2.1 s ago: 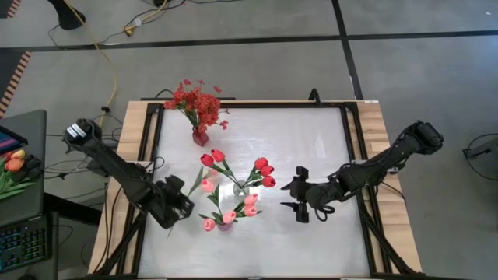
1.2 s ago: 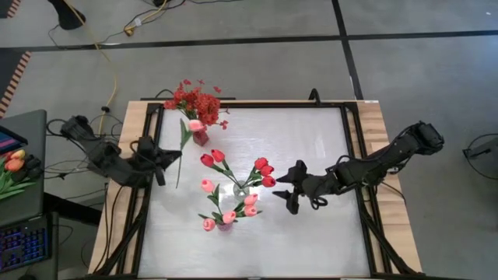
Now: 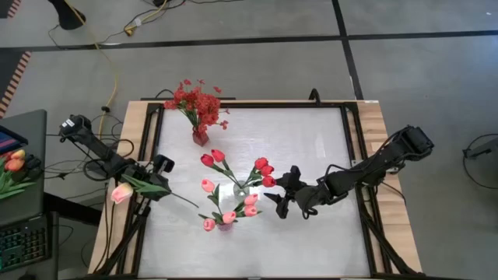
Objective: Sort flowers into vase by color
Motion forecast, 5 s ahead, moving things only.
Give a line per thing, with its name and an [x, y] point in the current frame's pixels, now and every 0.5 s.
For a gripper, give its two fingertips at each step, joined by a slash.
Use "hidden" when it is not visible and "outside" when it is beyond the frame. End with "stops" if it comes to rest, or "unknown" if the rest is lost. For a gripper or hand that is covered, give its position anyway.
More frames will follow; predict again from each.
pink tulip: [142, 189] [160, 202] [173, 211] [178, 215] [180, 219] [180, 221] [180, 223] [183, 224] [187, 224] [190, 226] [195, 227]
purple vase with pink tulips: [226, 216] [226, 216] [226, 216] [226, 216] [229, 216] [232, 215] [236, 214] stops
robot's left gripper: [170, 193]/[170, 193] [183, 203]/[183, 203] [196, 210]/[196, 210] [198, 213]/[198, 213] [203, 216]/[203, 216] [204, 215]/[204, 215] [201, 221]/[201, 221] [206, 224]/[206, 224] [210, 220]/[210, 220] [211, 220]/[211, 220] [216, 221]/[216, 221]
robot's right gripper: [264, 193]/[269, 181] [263, 189]/[268, 178] [263, 190]/[268, 178] [263, 190]/[268, 179] [263, 190]/[268, 179] [263, 190]/[268, 179] [265, 206]/[269, 193] [253, 227]/[254, 212] [244, 230]/[244, 215] stops

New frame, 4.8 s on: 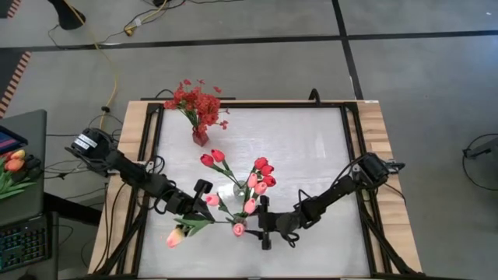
pink tulip: [192, 228] [199, 225] [206, 222] [209, 221] [211, 221] [213, 222] [214, 223] [217, 224] [219, 225] stops
robot's left gripper: [213, 222]/[213, 222] [217, 221]/[217, 221] [221, 218]/[221, 218] [224, 217]/[224, 217] [225, 218]/[225, 218] [230, 219]/[230, 219] [232, 216]/[232, 216] [232, 214]/[229, 220] [223, 199]/[219, 209] [218, 190]/[216, 201] [212, 173]/[212, 183]
robot's right gripper: [243, 230]/[243, 215] [243, 230]/[243, 215] [242, 228]/[242, 213] [241, 226]/[241, 212] [241, 225]/[241, 210] [240, 225]/[241, 210] [240, 225]/[241, 210] [241, 225]/[241, 210] [242, 224]/[243, 210] [251, 225]/[251, 211] [273, 208]/[274, 194]

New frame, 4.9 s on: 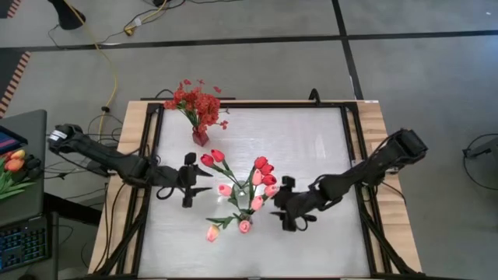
robot's left gripper: [213, 177]/[212, 188] [210, 155]/[211, 166] [203, 140]/[205, 150] [197, 146]/[198, 153] [196, 147]/[197, 151] [197, 148]/[198, 149] [198, 150]/[198, 150] [199, 152]/[199, 152] [198, 150]/[198, 150] [198, 153]/[198, 153] [198, 156]/[198, 156]
robot's right gripper: [269, 213]/[270, 199] [287, 185]/[288, 172] [296, 165]/[297, 152] [300, 154]/[300, 154] [303, 154]/[303, 154] [303, 155]/[303, 155] [303, 154]/[303, 154] [307, 149]/[307, 149] stops

